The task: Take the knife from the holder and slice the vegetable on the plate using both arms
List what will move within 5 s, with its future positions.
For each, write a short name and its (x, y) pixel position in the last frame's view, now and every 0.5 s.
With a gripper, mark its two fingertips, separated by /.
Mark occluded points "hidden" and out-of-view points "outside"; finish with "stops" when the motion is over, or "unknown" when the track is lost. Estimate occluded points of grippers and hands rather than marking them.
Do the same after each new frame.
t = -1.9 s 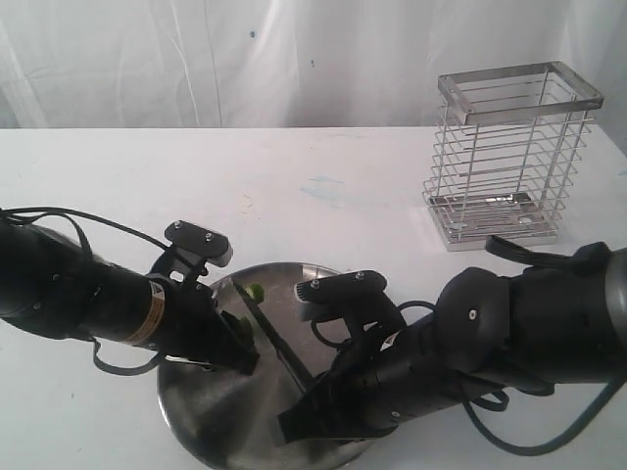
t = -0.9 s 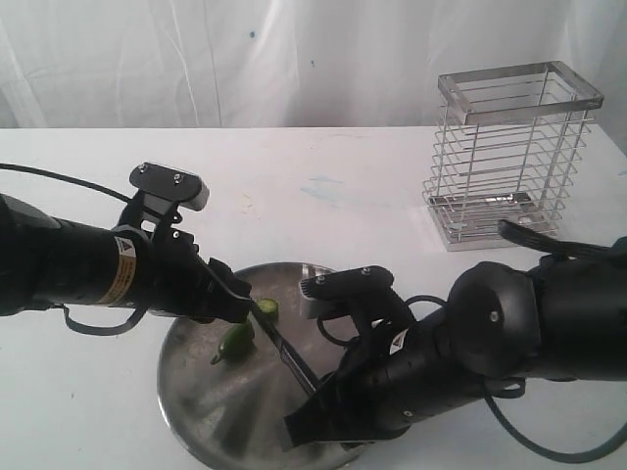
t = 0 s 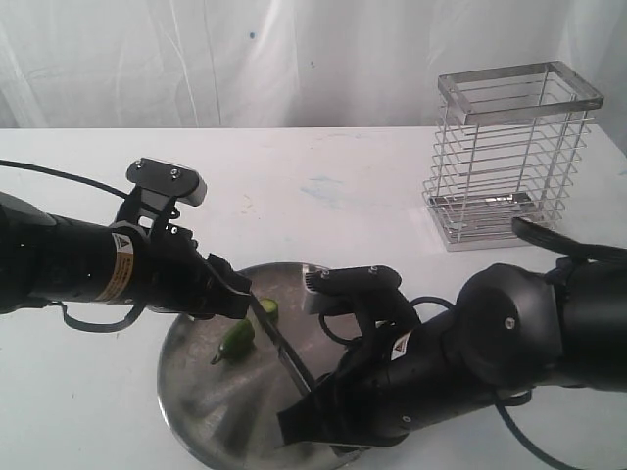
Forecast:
black knife: (296, 368) (290, 373) (289, 377) (287, 379) (286, 382) (285, 376) (280, 377) (276, 378) (274, 380) (272, 386) (265, 392)
small green cucumber: (235, 340) (235, 340) (235, 340) (235, 339) (236, 340) (234, 339) (233, 339) (233, 339) (234, 338) (233, 338) (215, 342)
robot's left gripper: (218, 280)/(255, 290) (218, 281)/(255, 290) (217, 280)/(254, 290) (217, 280)/(254, 290) (224, 282)/(246, 288) (215, 279)/(253, 289) (214, 278)/(252, 287) (214, 278)/(252, 287) (214, 278)/(252, 287) (213, 278)/(251, 287) (207, 290)/(246, 299)
robot's right gripper: (304, 435)/(322, 428) (296, 440)/(315, 435) (296, 447)/(315, 441) (293, 445)/(312, 439) (296, 454)/(315, 448) (296, 456)/(314, 449) (281, 447)/(301, 440) (271, 445)/(291, 440) (275, 459)/(295, 455) (277, 458)/(297, 454) outside/(289, 466)

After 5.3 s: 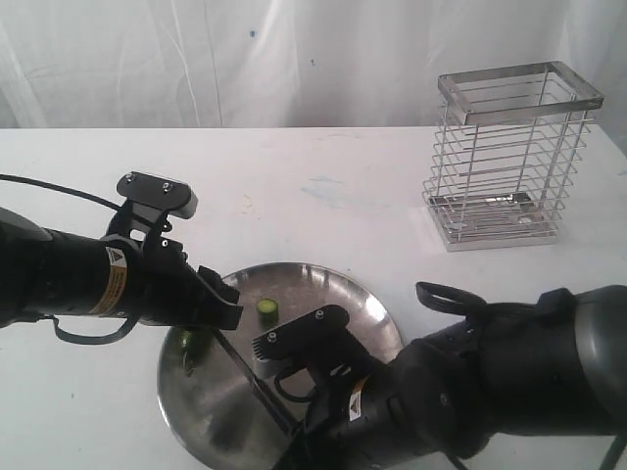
black knife: (265, 392) (282, 366) (287, 353) (288, 350) (289, 345) (289, 336) (289, 330) (289, 335) (287, 343) stops
robot's right gripper: outside/(308, 458) (325, 398)/(335, 380) (329, 394)/(338, 376) (331, 377)/(339, 358) (339, 383)/(345, 364) (327, 359)/(333, 340) (341, 358)/(346, 340) (326, 376)/(333, 357) (326, 376)/(332, 357) stops

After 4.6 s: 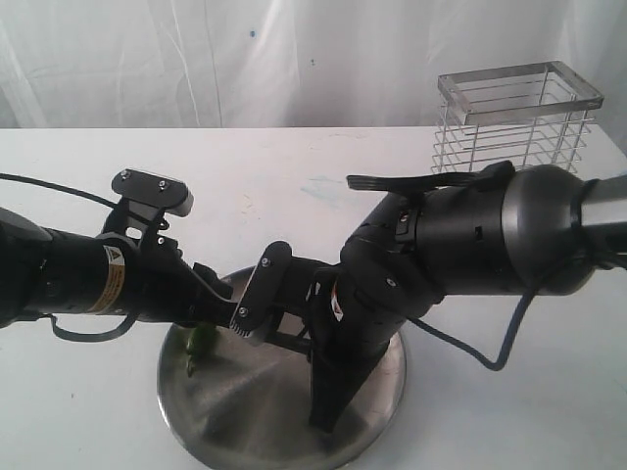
black knife: (287, 342) (287, 342) (288, 343) (288, 344) (288, 343) (290, 344) (285, 347) (283, 351) (288, 354) stops
small green cucumber: (201, 343) (201, 343) (201, 343) (201, 343) (200, 343) (202, 342) (206, 345) (209, 350) (211, 353) stops
robot's left gripper: (198, 287)/(237, 295) (199, 287)/(238, 296) (205, 288)/(226, 292) (209, 296)/(212, 297) (211, 310)/(214, 310) (211, 308)/(214, 308) (202, 313)/(206, 314) (207, 278)/(210, 279) (211, 316)/(214, 317) (202, 310)/(205, 311) (199, 340)/(202, 341)
robot's right gripper: (325, 374)/(332, 355) (326, 374)/(332, 356) (326, 377)/(332, 358) (328, 379)/(334, 360) (329, 379)/(335, 360) (329, 379)/(335, 361) (336, 384)/(342, 365) (348, 400)/(355, 382) (351, 402)/(357, 384) stops

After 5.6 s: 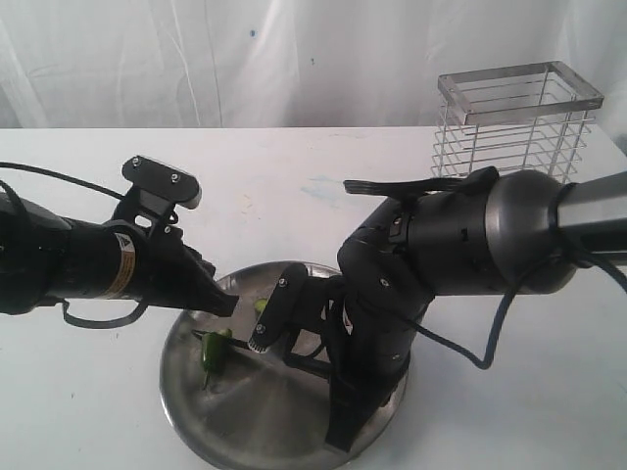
black knife: (290, 359) (290, 359) (288, 357) (289, 357) (296, 355) (309, 352) (312, 352) (313, 352) (315, 340) stops
small green cucumber: (214, 353) (214, 355) (209, 357) (210, 356) (204, 358) (194, 363) (196, 362) stops
round cucumber piece: (265, 308) (265, 308) (265, 308) (265, 308) (263, 310) (262, 312) (251, 314) (245, 315) hidden hidden hidden
thin cucumber slice: (224, 334) hidden hidden hidden hidden (244, 326) (239, 322) hidden hidden hidden hidden
robot's left gripper: (212, 276)/(216, 277) (221, 314)/(224, 315) (224, 321)/(227, 322) (225, 330)/(228, 331) (230, 333)/(233, 334) (223, 306)/(226, 307) (231, 309)/(234, 310) (238, 312)/(241, 313) (248, 298)/(251, 299) (217, 274)/(227, 277) (218, 264)/(245, 272)
robot's right gripper: (352, 404)/(358, 385) (352, 403)/(358, 385) (348, 400)/(354, 382) (347, 399)/(353, 381) (357, 405)/(363, 386) (372, 394)/(379, 376) (349, 380)/(360, 365) (365, 405)/(375, 388) (359, 387)/(369, 370) (352, 391)/(363, 373) (360, 378)/(372, 360)

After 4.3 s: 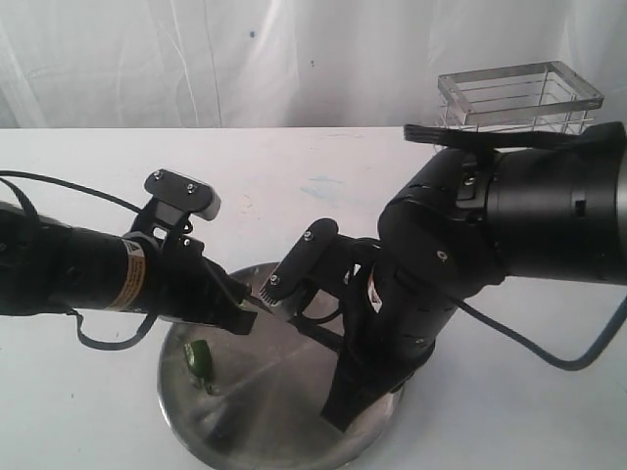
black knife: (315, 332) (315, 335) (314, 338) (313, 341) (300, 357) stops
robot's left gripper: (243, 296)/(246, 297) (212, 278)/(239, 287) (217, 220)/(241, 225) (177, 256)/(180, 257) (104, 291)/(116, 292) outside (12, 276)/(13, 279) (13, 278)/(14, 281) stops
robot's right gripper: (359, 382)/(370, 364) (346, 386)/(358, 368) (378, 364)/(389, 346) (348, 388)/(361, 373) (300, 392)/(337, 360) (378, 268)/(379, 268) (542, 268)/(542, 268) (572, 297)/(572, 297) (605, 355)/(605, 355) outside outside

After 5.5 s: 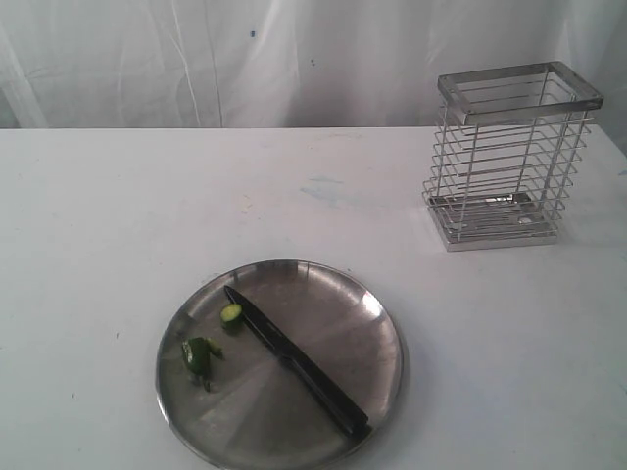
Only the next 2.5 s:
robot's left gripper: outside outside outside (2, 405)/(5, 408) outside outside

